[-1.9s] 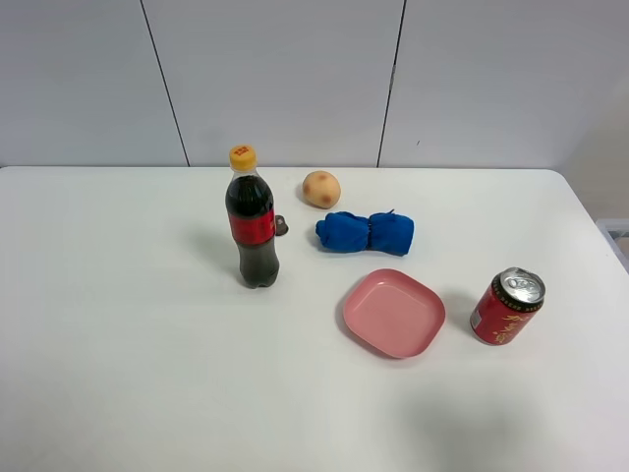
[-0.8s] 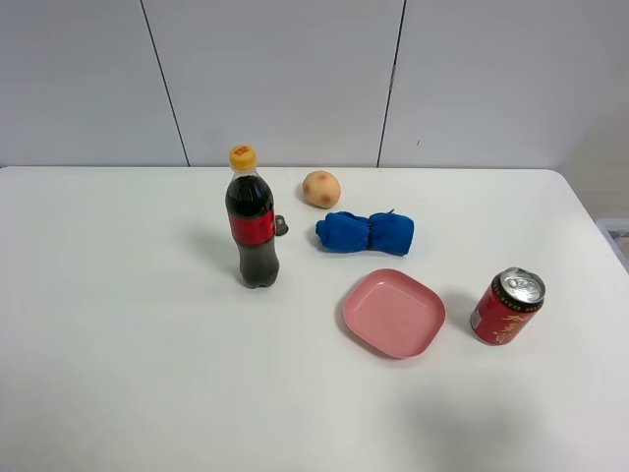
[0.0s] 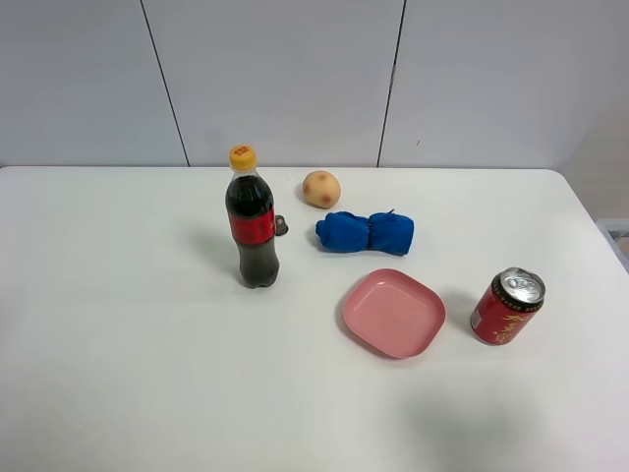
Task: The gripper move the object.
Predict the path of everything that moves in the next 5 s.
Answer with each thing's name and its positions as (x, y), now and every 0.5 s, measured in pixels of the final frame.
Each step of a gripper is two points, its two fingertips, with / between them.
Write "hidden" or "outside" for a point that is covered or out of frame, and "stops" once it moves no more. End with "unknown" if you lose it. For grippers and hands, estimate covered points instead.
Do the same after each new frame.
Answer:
black robot gripper: outside (85, 187)/(20, 175) (184, 204)/(121, 180) (214, 210)/(152, 185) (233, 224)/(170, 195) (251, 237)/(188, 205) (260, 244)/(197, 210) (271, 236)/(208, 202) (281, 218)/(218, 184) (302, 221)/(241, 187) (298, 215)/(254, 189)

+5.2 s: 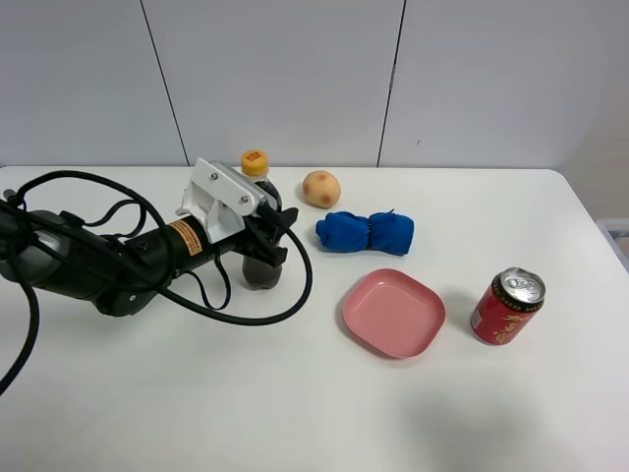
cola bottle with yellow cap: (259, 223) (252, 223) (241, 166) (302, 96) (362, 84) (416, 82) (447, 125) (477, 168) (488, 188) (490, 192) (481, 208)
black robot gripper: (297, 211)/(259, 190) (289, 212)/(251, 190) (281, 152)/(243, 137) (345, 75)/(305, 62) (409, 67)/(370, 53) (466, 70)/(428, 55) (494, 115)/(458, 98) (522, 161)/(487, 142) (535, 183)/(498, 163) (536, 189)/(500, 167) (523, 206)/(490, 183)

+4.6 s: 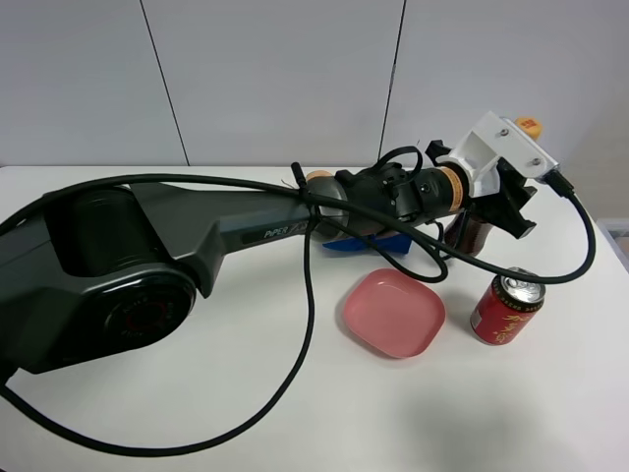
cola bottle with yellow cap: (490, 192) (479, 211) stops
black robot gripper: (536, 190)/(500, 167) (522, 209)/(487, 185) (538, 203)/(482, 170) (546, 200)/(479, 161) outside outside outside outside outside outside outside

